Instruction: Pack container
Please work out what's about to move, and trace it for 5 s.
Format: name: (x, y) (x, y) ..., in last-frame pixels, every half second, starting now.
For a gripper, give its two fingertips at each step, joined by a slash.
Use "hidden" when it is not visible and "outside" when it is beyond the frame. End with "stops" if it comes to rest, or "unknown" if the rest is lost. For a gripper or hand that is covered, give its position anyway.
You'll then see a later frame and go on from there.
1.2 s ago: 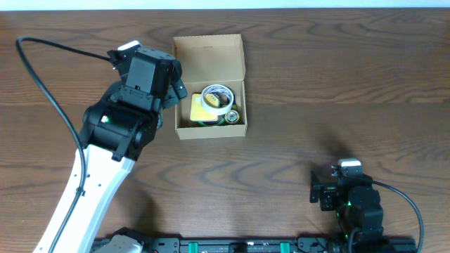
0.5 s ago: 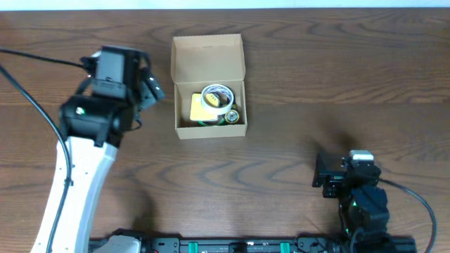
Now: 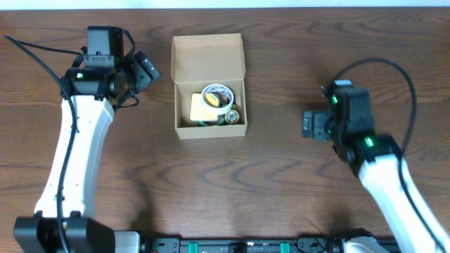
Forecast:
cardboard box with hinged lid: (210, 88) (210, 88) (210, 88) (210, 88) (209, 86) (209, 84) (207, 88) (203, 105) stops
robot's left gripper: (123, 89)/(152, 68) (106, 92)/(119, 75) (131, 69)/(131, 68) (156, 62)/(156, 62) (181, 60)/(181, 60) (183, 60)/(183, 59) (180, 55)/(181, 54) (176, 66)/(176, 66) (155, 77)/(155, 77) (139, 80)/(140, 80) (131, 85)/(148, 76)
robot's right gripper: (306, 115)/(343, 114) (289, 110)/(316, 110) (289, 84)/(289, 84) (267, 66)/(267, 66) (249, 67)/(249, 67) (237, 59)/(237, 59) (242, 51)/(242, 51) (231, 66)/(231, 66) (213, 93)/(213, 93) (204, 119)/(204, 119) (197, 120)/(205, 116)

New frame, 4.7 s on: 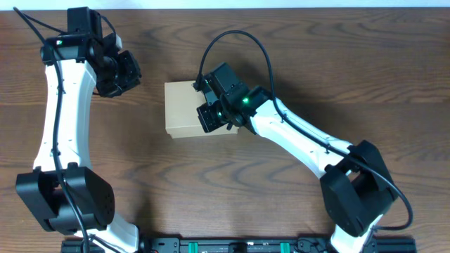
robot's left gripper: (139, 80)/(139, 80) (125, 89)/(155, 74) (95, 113)/(133, 99) (122, 160)/(156, 158) (141, 153)/(174, 160) (120, 161)/(159, 172) (135, 168)/(168, 185) (118, 173)/(154, 175) (111, 175)/(146, 171) stops
robot's right gripper: (202, 118)/(202, 118) (191, 121)/(220, 105) (282, 105)/(320, 91) (316, 162)/(355, 154) (316, 162)/(355, 155) (316, 162)/(355, 155) (316, 162)/(355, 155) (316, 162)/(355, 155) (316, 162)/(355, 155) (317, 168)/(356, 162) (314, 172)/(349, 169)

